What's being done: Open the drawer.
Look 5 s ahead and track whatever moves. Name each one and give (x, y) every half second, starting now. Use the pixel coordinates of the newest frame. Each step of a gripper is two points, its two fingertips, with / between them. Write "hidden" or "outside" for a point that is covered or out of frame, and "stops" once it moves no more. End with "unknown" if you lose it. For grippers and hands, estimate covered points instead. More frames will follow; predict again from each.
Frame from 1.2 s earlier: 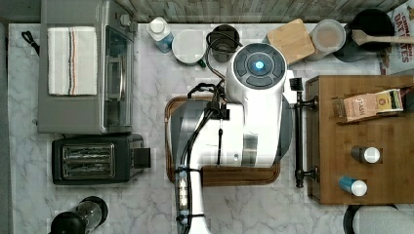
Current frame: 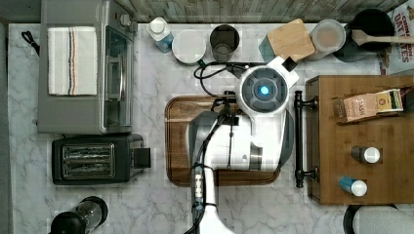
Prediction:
wooden drawer with black handle: (356, 140) (356, 140) (356, 140) (356, 140) (356, 140) (356, 140) (355, 140) (354, 140) (348, 140) (340, 140) (332, 140)
gripper: (270, 100)/(238, 98) (296, 112)/(265, 111) (322, 116)/(291, 114) (321, 111)/(290, 109) (309, 123)/(280, 122) (305, 123)/(276, 123) (305, 132)/(279, 132) (305, 137)/(279, 135) (294, 139)/(268, 136) (287, 140)/(261, 138) (280, 139)/(254, 135)

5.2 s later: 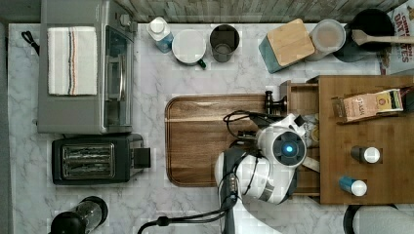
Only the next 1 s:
wooden drawer with black handle: (329, 140) (308, 140) (296, 140)
gripper: (274, 138)/(248, 134) (249, 135)/(224, 132) (239, 137)/(213, 134)

